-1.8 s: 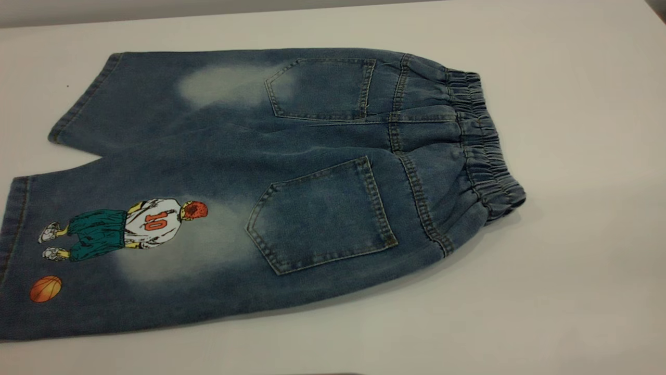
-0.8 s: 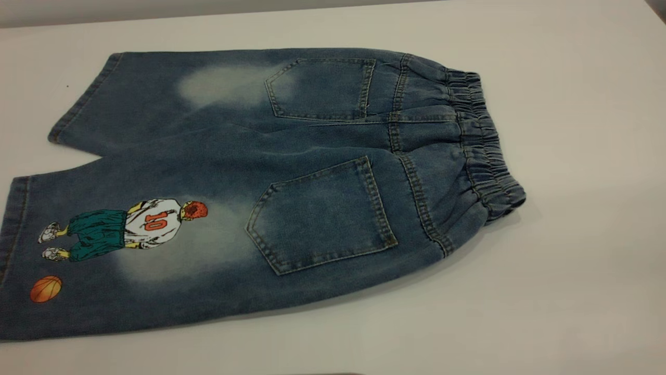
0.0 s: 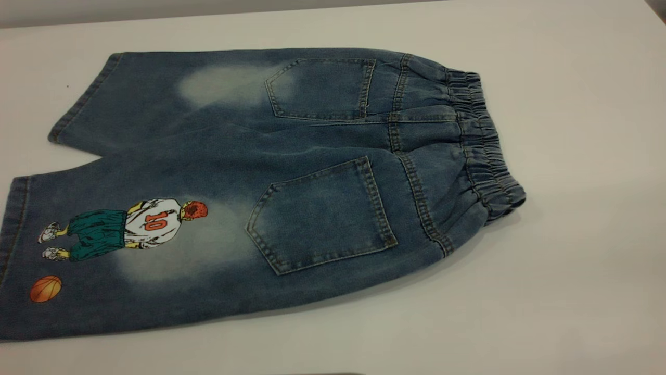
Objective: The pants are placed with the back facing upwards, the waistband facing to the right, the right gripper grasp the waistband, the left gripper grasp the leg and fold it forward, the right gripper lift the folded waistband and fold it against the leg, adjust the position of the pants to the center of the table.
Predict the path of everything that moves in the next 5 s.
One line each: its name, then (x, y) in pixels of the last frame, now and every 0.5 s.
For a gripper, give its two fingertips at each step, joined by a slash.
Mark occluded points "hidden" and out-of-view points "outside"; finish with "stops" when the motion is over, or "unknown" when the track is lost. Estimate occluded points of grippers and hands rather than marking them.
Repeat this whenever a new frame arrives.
robot's left gripper: outside outside outside (13, 88)/(58, 87) (94, 133)/(134, 138) (96, 134)/(135, 140) (96, 133)/(135, 139) (95, 132)/(135, 138) (95, 131)/(135, 137) (95, 130)/(135, 136) (89, 132)/(128, 142)
robot's right gripper: outside outside outside (514, 147)/(561, 176) (467, 196)/(508, 225) (461, 200)/(501, 224) (476, 192)/(514, 214) (463, 183)/(499, 206) (468, 192)/(506, 215) (458, 194)/(490, 218) (475, 194)/(477, 195)

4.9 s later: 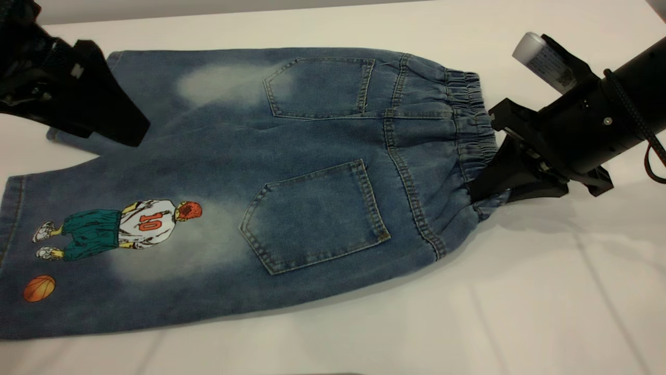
robot's left gripper: (93, 130)/(133, 137) (12, 212)/(56, 231) outside outside outside/(5, 324) outside (13, 256)/(13, 256) (30, 299)/(37, 305) outside/(5, 367) (20, 314)/(27, 349) (25, 326)/(32, 360)
robot's right gripper: (475, 194)/(479, 196) (469, 193)/(471, 194) (467, 192)/(469, 194) (469, 170)/(471, 172) (470, 171)/(472, 172) (467, 168)/(469, 170) (495, 134)/(496, 136) (502, 135)/(504, 136) stops

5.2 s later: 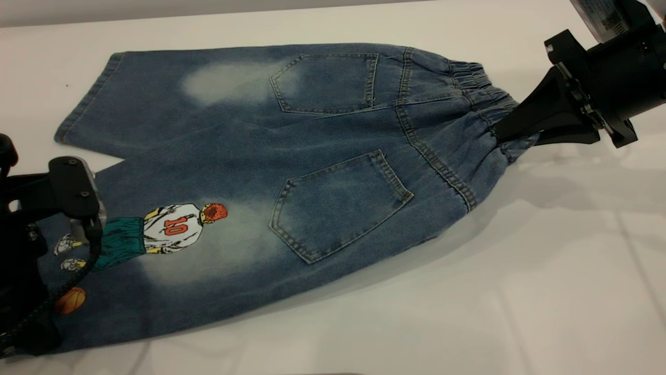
blue denim pants: (239, 178) (247, 174) (254, 170) (260, 161) (260, 130) (270, 111) (284, 97) (300, 91) (310, 88) (305, 92) (304, 93)
robot's left gripper: (35, 318)/(42, 347) (40, 324)/(44, 341) (41, 317)/(41, 319) (11, 216)/(12, 218) (2, 112)/(3, 113) (69, 71)/(70, 72) (102, 28)/(104, 28) (122, 52)/(126, 53) (126, 50)/(141, 51) (110, 43)/(145, 41) (98, 43)/(134, 45)
robot's right gripper: (502, 134)/(504, 137) (502, 134)/(504, 136) (502, 133)/(504, 136) (487, 116)/(488, 120) (483, 71)/(484, 77) (504, 56)/(505, 61) (493, 27)/(494, 32) (508, 38)/(509, 43) (506, 23)/(508, 34) outside/(487, 28) (476, 67)/(502, 104)

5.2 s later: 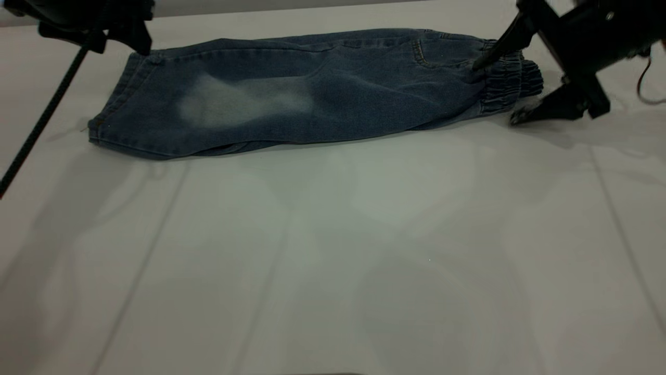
blue denim pants: (304, 93) (304, 92) (304, 92) (304, 92) (304, 92) (313, 98) (323, 104) (320, 107) (311, 110) (303, 110) (288, 119)
robot's left gripper: (109, 43)/(145, 46) (142, 44)/(177, 49) (196, 78)/(228, 88) (253, 117)/(280, 128) (307, 136)/(334, 151) (260, 108)/(288, 121) (295, 137)/(322, 152) outside outside outside outside
robot's right gripper: (478, 78)/(504, 116) (480, 68)/(499, 101) (491, 78)/(493, 82) outside outside outside outside outside outside (264, 36)/(269, 37) (196, 32)/(238, 40)

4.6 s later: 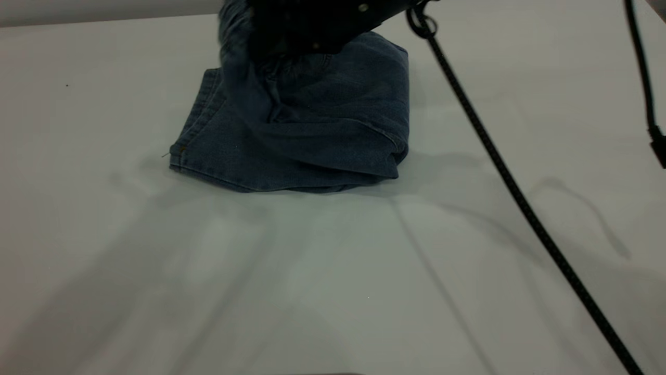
blue denim pants: (302, 110) (285, 121) (285, 121) (286, 123) (293, 135) (298, 142) stops
robot's right gripper: (252, 45)/(261, 46) (194, 35)/(236, 46) (227, 40)/(268, 53) (238, 130)/(271, 147) (254, 165)/(290, 176) (253, 107)/(292, 116) outside outside outside outside outside

